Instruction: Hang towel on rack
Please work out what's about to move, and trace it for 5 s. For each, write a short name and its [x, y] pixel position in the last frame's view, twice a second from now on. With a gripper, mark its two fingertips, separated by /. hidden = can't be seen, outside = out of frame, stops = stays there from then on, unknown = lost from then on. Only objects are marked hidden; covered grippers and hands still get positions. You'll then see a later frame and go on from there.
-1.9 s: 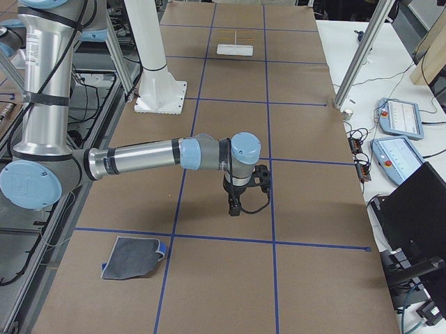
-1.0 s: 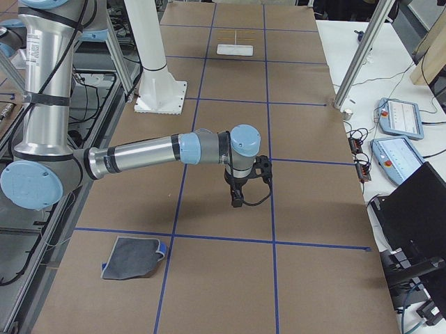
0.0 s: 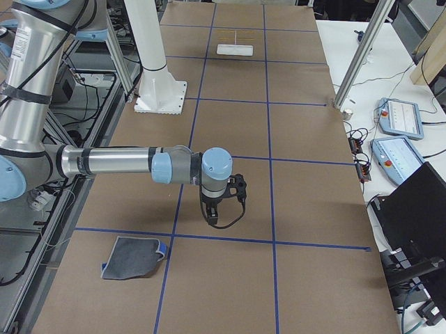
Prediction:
robot's right gripper: [208, 197]/[211, 220] [197, 213]/[192, 237] [191, 218]/[183, 241] [184, 224]/[174, 247] [180, 228]/[169, 251] [170, 235]/[159, 257] [168, 238]/[158, 257] [167, 241]/[160, 253] [167, 241]/[160, 254] [168, 239]/[157, 260] [165, 242]/[155, 260]

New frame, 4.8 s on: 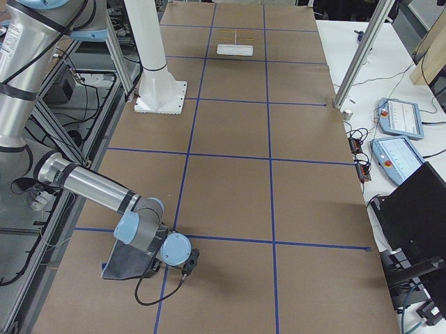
grey and blue towel: [133, 257] [133, 257] [136, 256] [165, 244] [198, 202] [233, 149] [262, 105] [271, 87] [280, 70] [278, 68] [276, 65]
robot's left gripper: outside outside outside outside outside outside/[266, 1] [263, 18]/[271, 20] [262, 30]/[275, 29] [262, 41]/[278, 36] [261, 47]/[277, 41] [259, 50]/[275, 44]
robot's right gripper: [166, 240]/[155, 261] [162, 247]/[156, 257] [163, 250]/[162, 250] [180, 226]/[180, 227] [210, 177]/[209, 178] [244, 122]/[244, 122] [259, 75]/[259, 75] [271, 52]/[271, 52] [278, 41]/[278, 42] [278, 36]/[278, 36] [278, 35]/[278, 36]

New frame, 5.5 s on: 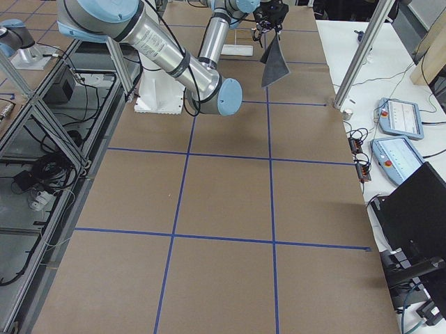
grey and blue towel: [275, 63] [271, 62] [267, 62] [262, 64] [257, 65] [253, 63] [248, 59] [246, 52] [245, 47] hidden hidden
robot's left gripper: [263, 48]/[279, 41] [264, 48]/[279, 41] [270, 46]/[272, 45] [270, 46]/[271, 45] [263, 47]/[263, 46] [248, 44]/[248, 44] [241, 35]/[241, 35] [244, 24]/[244, 24] [243, 21]/[243, 21] stops
robot's right gripper: [277, 34]/[276, 34] [273, 30]/[273, 30] [272, 31]/[272, 32] [273, 33]/[262, 40] [267, 44]/[251, 57] [267, 51]/[252, 65] [268, 59]/[254, 72] [270, 62]/[256, 76] [270, 63]/[256, 77] [271, 70]/[257, 84] [271, 77]/[259, 90]

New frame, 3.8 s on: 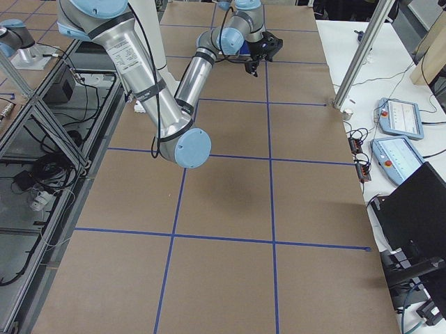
grey and blue towel: [245, 47] hidden hidden hidden hidden [249, 39] stops
robot's left gripper: [244, 22]/[244, 22] [242, 21]/[242, 21] [241, 21]/[241, 21] [240, 21]/[242, 19] [245, 17]/[247, 14] [253, 10]/[253, 12] outside/[262, 4] outside outside outside outside
robot's right gripper: [270, 63]/[256, 77] [270, 65]/[257, 79] [272, 75]/[259, 89] [271, 78]/[258, 92] [271, 87]/[259, 101] [268, 110]/[259, 125] [264, 136]/[260, 154] [251, 168]/[253, 189] [244, 177]/[248, 198] stops

